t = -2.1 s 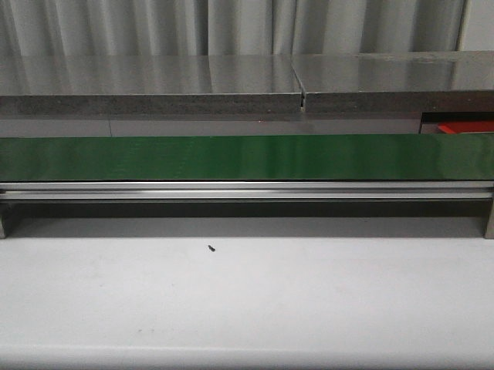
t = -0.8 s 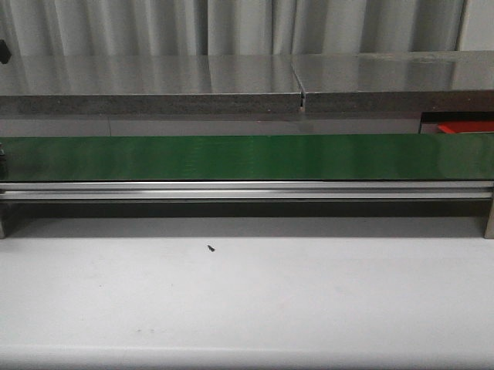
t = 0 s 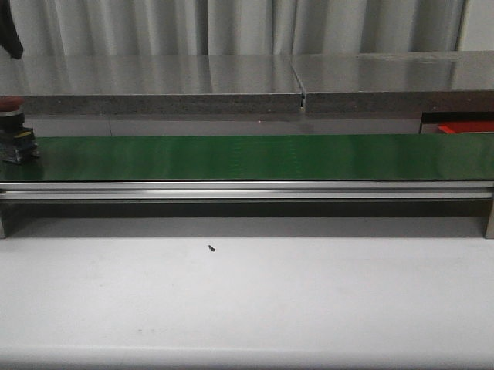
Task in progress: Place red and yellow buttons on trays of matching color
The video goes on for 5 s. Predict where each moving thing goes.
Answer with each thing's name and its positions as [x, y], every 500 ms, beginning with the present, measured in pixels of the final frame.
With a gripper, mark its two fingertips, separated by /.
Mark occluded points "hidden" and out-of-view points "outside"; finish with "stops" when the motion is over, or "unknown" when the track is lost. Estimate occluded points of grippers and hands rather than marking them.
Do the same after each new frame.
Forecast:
red push button: [14, 131] [40, 130] [66, 130] [92, 130] [119, 129] [145, 129] [173, 129] [200, 129] [228, 129] [256, 129] [283, 128]

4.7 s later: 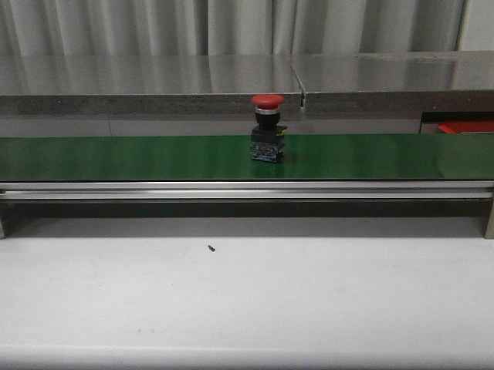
red push button: [268, 129] [294, 128] [321, 128] [349, 128] [379, 128] [409, 127] [438, 127] [466, 127] hidden hidden hidden
yellow push button: hidden hidden [6, 133] [25, 131] [52, 130] [79, 130] [106, 129] [133, 129] [161, 129] [189, 129] [216, 128]
robot's right gripper: outside outside outside outside outside outside outside outside [492, 96]/outside outside outside

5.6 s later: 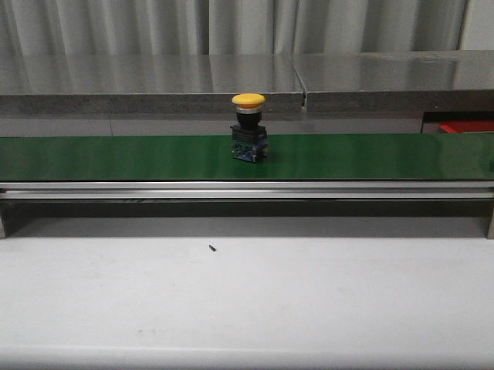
yellow push button: [249, 128] [276, 128] [300, 128] [331, 128] [361, 127] [391, 127] [458, 95] hidden hidden hidden hidden
robot's right gripper: outside outside outside outside [426, 96]/[476, 93] [376, 106]/[421, 105] [406, 106]/[430, 107] outside outside outside outside

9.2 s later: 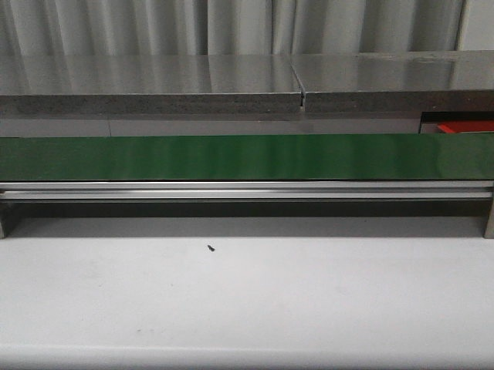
red push button: hidden hidden hidden hidden hidden [3, 135] [16, 128] [40, 128] [66, 127] [91, 127] [121, 127]

